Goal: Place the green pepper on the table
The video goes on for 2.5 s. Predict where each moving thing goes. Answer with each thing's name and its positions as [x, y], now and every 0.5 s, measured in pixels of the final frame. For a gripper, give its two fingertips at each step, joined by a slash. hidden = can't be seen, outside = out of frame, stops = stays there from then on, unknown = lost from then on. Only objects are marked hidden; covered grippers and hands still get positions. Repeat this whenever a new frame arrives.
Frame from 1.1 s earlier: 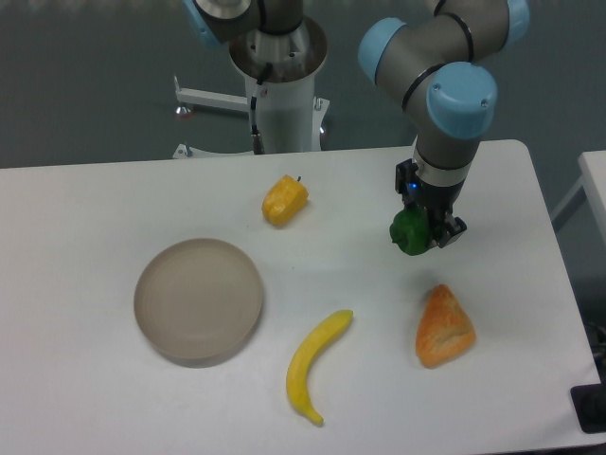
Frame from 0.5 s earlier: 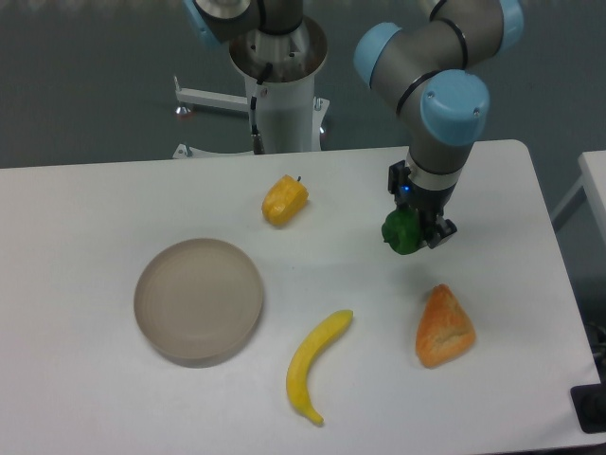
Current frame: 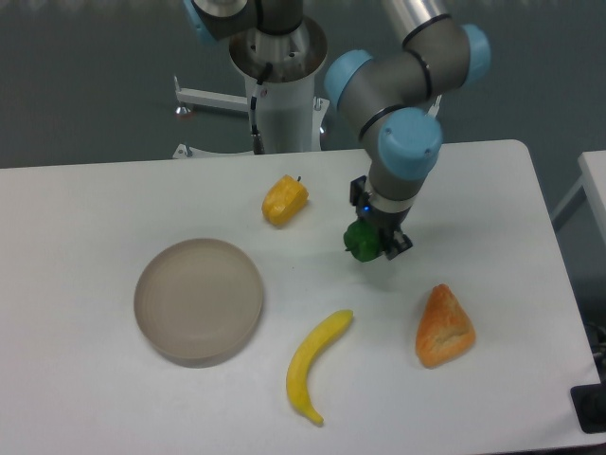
green pepper: [365, 241] [338, 251] stops
gripper: [374, 244]/[368, 236] [338, 256]/[330, 246] [350, 271]/[320, 235] [381, 269]/[348, 233] [420, 246]/[386, 207] [427, 246]/[397, 204]

